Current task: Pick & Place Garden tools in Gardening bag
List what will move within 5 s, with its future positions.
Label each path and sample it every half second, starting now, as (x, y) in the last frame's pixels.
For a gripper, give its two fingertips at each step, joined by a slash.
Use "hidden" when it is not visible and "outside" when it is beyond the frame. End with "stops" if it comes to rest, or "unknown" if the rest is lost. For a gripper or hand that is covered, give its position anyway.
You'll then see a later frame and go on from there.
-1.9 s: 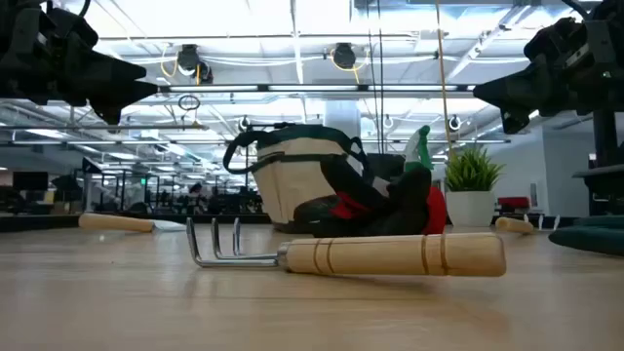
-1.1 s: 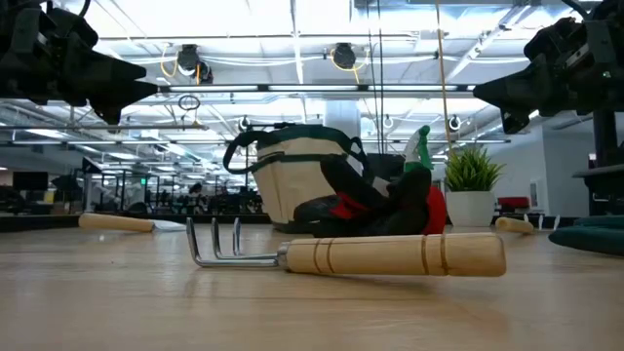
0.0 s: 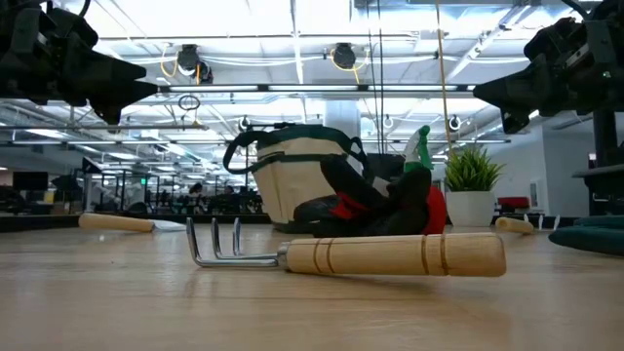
robot's right gripper: (475, 107)/(475, 108) (474, 102)/(474, 102) (473, 103)/(473, 103) (470, 75)/(470, 76) (460, 59)/(459, 63) (421, 55)/(423, 63) (407, 64)/(414, 74) (410, 107)/(426, 119) (406, 125)/(423, 137) (402, 148)/(420, 157) (401, 155)/(420, 163)

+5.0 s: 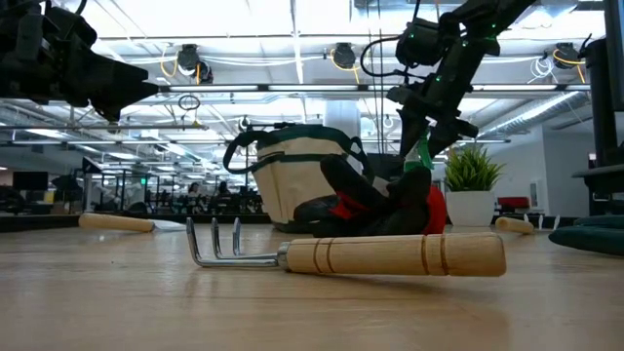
green spray bottle: (410, 179) (407, 181) (405, 176) (402, 131) (389, 93) (343, 46) (304, 1) hidden hidden hidden hidden
robot's right gripper: (401, 155)/(420, 163) (405, 156)/(412, 159) (407, 153)/(411, 155) (407, 91)/(409, 92) (401, 60)/(400, 61) (369, 11)/(368, 11) outside outside outside outside outside

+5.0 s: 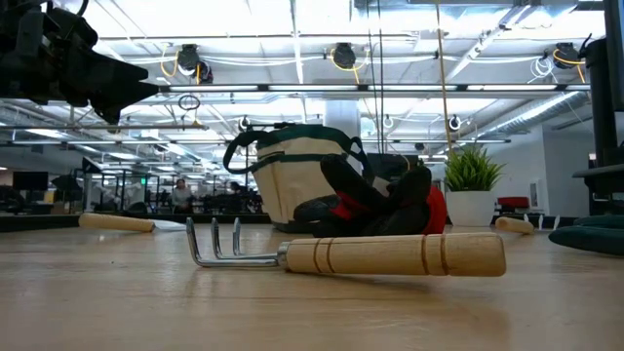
green spray bottle: hidden hidden (334, 28) (389, 77) (440, 97) (440, 89) (380, 61) (340, 58) (322, 77) (310, 98) (305, 123)
robot's right gripper: outside outside (363, 1)/(366, 5) (408, 54)/(411, 56) (447, 55)/(449, 58) (450, 41)/(449, 45) (400, 20)/(398, 23) (353, 10)/(353, 12) (338, 39)/(339, 41) (338, 68)/(338, 70) (329, 102)/(330, 104)

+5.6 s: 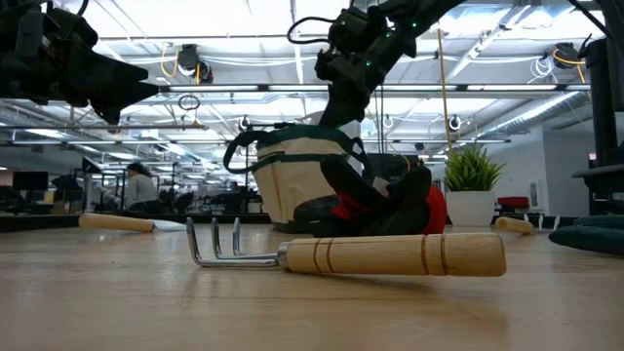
green spray bottle: (298, 154) (298, 156) (298, 158) (300, 159) (301, 161) (302, 164) (303, 167) stops
robot's right gripper: (319, 129)/(320, 131) (317, 129)/(318, 130) (323, 133)/(324, 135) (326, 135)/(327, 137) (322, 132)/(323, 135) (319, 132)/(322, 135) (324, 108)/(328, 109) (334, 22)/(336, 24) outside outside (415, 22)/(378, 44)

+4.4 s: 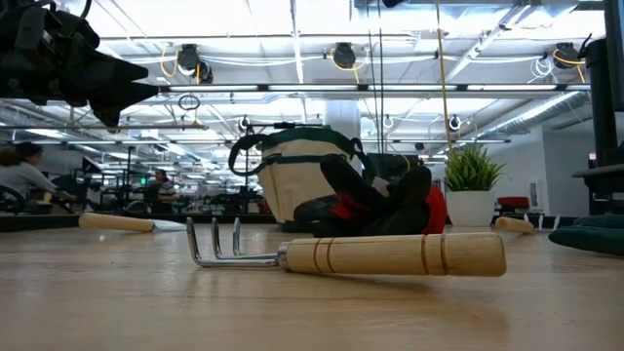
black and red glove: (375, 205) (375, 205) (375, 205) (375, 205) (375, 205) (375, 205) (371, 204) (366, 201) (355, 176) (333, 104) (331, 22)
robot's right gripper: outside (420, 8)/(385, 31) (429, 67)/(383, 84) (452, 104)/(401, 115) (448, 171)/(399, 165) (442, 195)/(393, 187) (435, 227)/(390, 214) (429, 230)/(396, 220) (404, 217)/(392, 213) (366, 125)/(362, 124) (358, 25)/(359, 22)

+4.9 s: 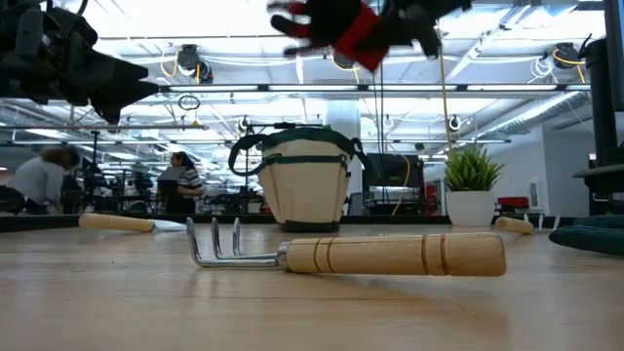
black and red glove: (331, 22) hidden hidden hidden hidden (357, 0) (337, 4) (313, 32) (296, 51) (287, 46) (276, 28)
robot's left gripper: (159, 88)/(149, 75) (160, 85)/(149, 72) (160, 85)/(149, 72) (160, 86)/(149, 72) (160, 86)/(149, 72) (160, 85)/(149, 72) (160, 85)/(149, 72) (160, 85)/(149, 73) (160, 85)/(149, 73) (158, 55)/(147, 36) outside
robot's right gripper: (355, 42)/(355, 39) outside outside outside outside outside (343, 10)/(344, 13) (335, 53)/(335, 51) (322, 56)/(320, 51) (314, 40)/(311, 34) (305, 15)/(301, 7)

